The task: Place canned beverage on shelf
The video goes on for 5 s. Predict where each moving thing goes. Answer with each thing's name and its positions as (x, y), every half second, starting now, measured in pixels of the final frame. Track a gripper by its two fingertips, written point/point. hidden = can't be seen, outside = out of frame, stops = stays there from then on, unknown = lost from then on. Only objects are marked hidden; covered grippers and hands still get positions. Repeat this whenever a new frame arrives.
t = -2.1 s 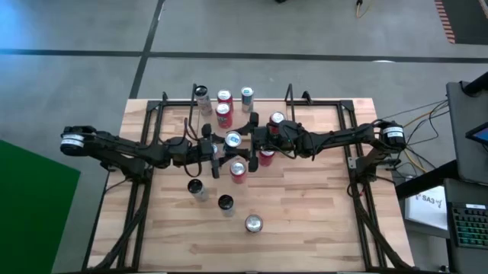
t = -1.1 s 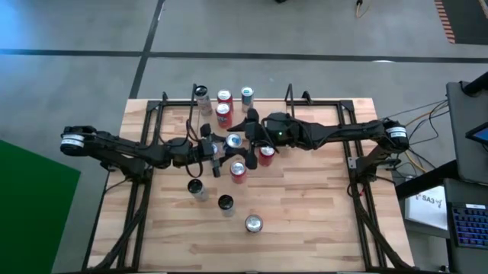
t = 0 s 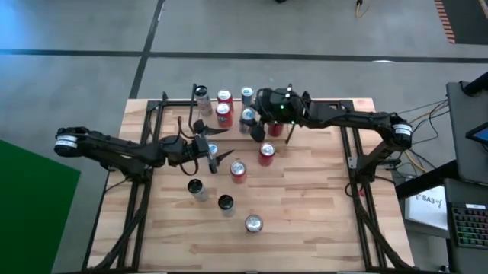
robot's left gripper: (228, 131)/(234, 149) (216, 124)/(223, 143) (205, 119)/(214, 137) stops
robot's right gripper: (240, 119)/(244, 109) (239, 114)/(243, 104) (239, 113)/(242, 104) (237, 112)/(241, 104) (239, 114)/(243, 105) (238, 114)/(244, 104) (238, 112)/(244, 102) (235, 112)/(240, 101) (238, 120)/(238, 120) (242, 118)/(242, 118) (243, 115)/(243, 115)

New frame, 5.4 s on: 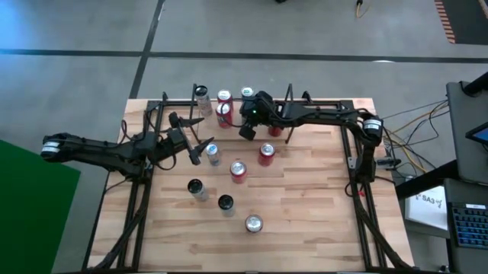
robot's left gripper: (204, 119)/(213, 137) (204, 119)/(214, 137) (205, 120)/(214, 137) (205, 120)/(214, 137) (205, 120)/(214, 137) (205, 121)/(214, 138) (207, 127)/(214, 147) (210, 138)/(215, 158) (216, 152)/(218, 173) (212, 171)/(212, 192) (197, 180)/(196, 200)
robot's right gripper: (244, 114)/(244, 114) (250, 116)/(250, 116) (249, 112)/(249, 112) (248, 115)/(248, 115) (249, 112)/(249, 112) (247, 117)/(247, 117) (245, 132)/(245, 132) (249, 152)/(249, 152) (257, 165)/(257, 165) (260, 175)/(260, 175) (260, 177)/(260, 177)

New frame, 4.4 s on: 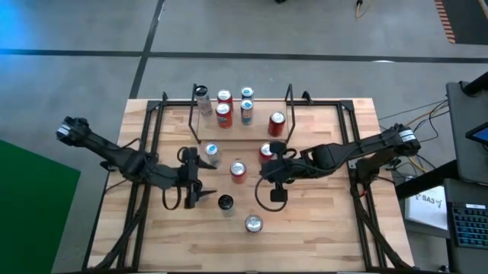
white can with black top: (198, 190) (198, 190) (198, 190) (198, 190) (198, 190) (198, 190) (198, 190) (198, 190) (194, 185) (198, 163) (201, 145)
robot's left gripper: (216, 169)/(216, 190) (197, 178)/(197, 198) (196, 179)/(196, 200) (194, 178)/(195, 200) (196, 177)/(197, 197) (196, 177)/(198, 197) (198, 179)/(200, 197) (197, 182)/(198, 196) (198, 175)/(198, 190) (200, 155)/(200, 170) (198, 119)/(199, 133)

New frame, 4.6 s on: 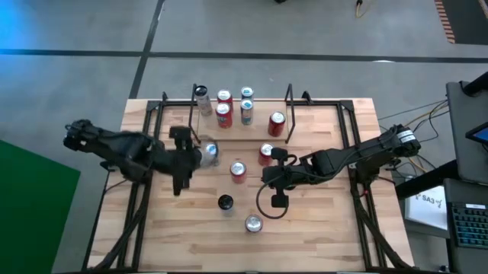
white can with black top: (200, 158) (202, 142) (204, 127) (205, 117) stops
robot's left gripper: (199, 146)/(199, 162) (198, 114)/(200, 129) (201, 106)/(203, 119) stops

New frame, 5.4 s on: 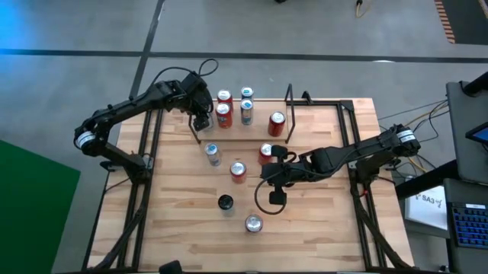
robot's left gripper: (203, 106)/(207, 117) (203, 108)/(207, 119) (202, 107)/(207, 120) (201, 101)/(207, 115) (196, 100)/(202, 114) (203, 122)/(205, 130) (205, 123)/(205, 124) (205, 120)/(205, 120) (204, 117)/(204, 117) stops
robot's right gripper: (261, 177)/(261, 177) (261, 177)/(261, 177) (261, 177)/(261, 177) (261, 177)/(261, 177) (261, 176)/(261, 176) (259, 165)/(259, 165) (259, 149)/(259, 149) (260, 140)/(260, 140) stops

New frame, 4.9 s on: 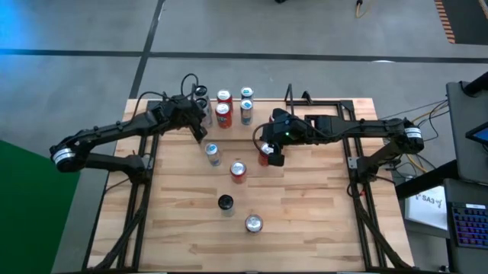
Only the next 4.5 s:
robot's left gripper: (205, 115)/(205, 115) (205, 114)/(205, 114) (205, 113)/(205, 113) (205, 113)/(205, 113) (213, 128)/(213, 128) (213, 138)/(213, 138) stops
robot's right gripper: (260, 139)/(260, 139) (260, 139)/(260, 139) (260, 139)/(260, 139) (260, 140)/(260, 140) (258, 151)/(258, 151) (256, 161)/(256, 161) (256, 163)/(256, 163) (266, 153)/(266, 153) (273, 146)/(273, 146) (272, 145)/(274, 143)

